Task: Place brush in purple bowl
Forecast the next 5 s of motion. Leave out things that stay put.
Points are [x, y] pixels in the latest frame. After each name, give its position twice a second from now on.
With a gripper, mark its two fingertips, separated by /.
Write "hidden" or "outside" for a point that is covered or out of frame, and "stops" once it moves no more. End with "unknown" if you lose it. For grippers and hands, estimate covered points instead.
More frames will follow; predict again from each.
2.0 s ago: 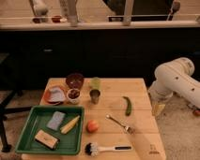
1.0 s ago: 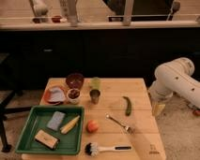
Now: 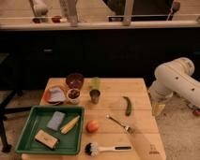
robot's right gripper: [154, 114]/[148, 92] [154, 114]/[148, 92] [153, 121]/[150, 97] [148, 131]/[147, 106] [138, 138]/[135, 112] [134, 141]/[132, 115] [134, 141]/[132, 115] [126, 150]/[124, 123] [117, 158]/[113, 132] outside/[111, 136] outside/[106, 137]

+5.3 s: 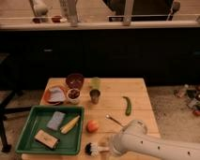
white dish brush with black bristles: [108, 149] [108, 149] [108, 149] [108, 148] [108, 146] [109, 145] [109, 142] [107, 137] [105, 132] [104, 131] [103, 130]
robot's right gripper: outside/[104, 137] outside/[104, 134] [108, 158]/[105, 133] [107, 156]/[104, 135] [108, 147]/[107, 141] [109, 144]/[108, 143] [108, 141]/[108, 140] [107, 136]/[107, 135] [106, 131]/[106, 129] [103, 130]/[103, 128] [103, 130]/[103, 128]

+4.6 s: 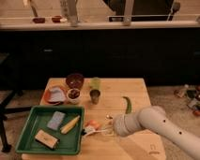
white dish brush with black bristles: [104, 131] [102, 129] [96, 121] [89, 109] [83, 99] [81, 95] [80, 95] [75, 87] [75, 81] [76, 77] [76, 78]
robot's right gripper: [103, 130]/[103, 128] [103, 130]/[102, 128] [95, 120]/[95, 118] [89, 107]/[89, 105] [83, 97]/[83, 96] [81, 93]/[81, 92] [81, 93]/[81, 92] [77, 87]/[77, 85] [76, 79]/[76, 78] [75, 76]/[75, 75] [76, 78]/[76, 77]

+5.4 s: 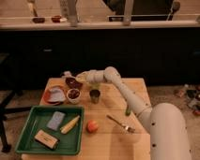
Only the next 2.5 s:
white dish brush with black bristles: [77, 78] [75, 77] [74, 78] [73, 79] stops
robot's right gripper: [77, 77]/[77, 76] [75, 76]/[75, 75] [73, 76]/[74, 75] [73, 78]/[73, 77] [72, 80]/[73, 75] [71, 85]/[75, 71]

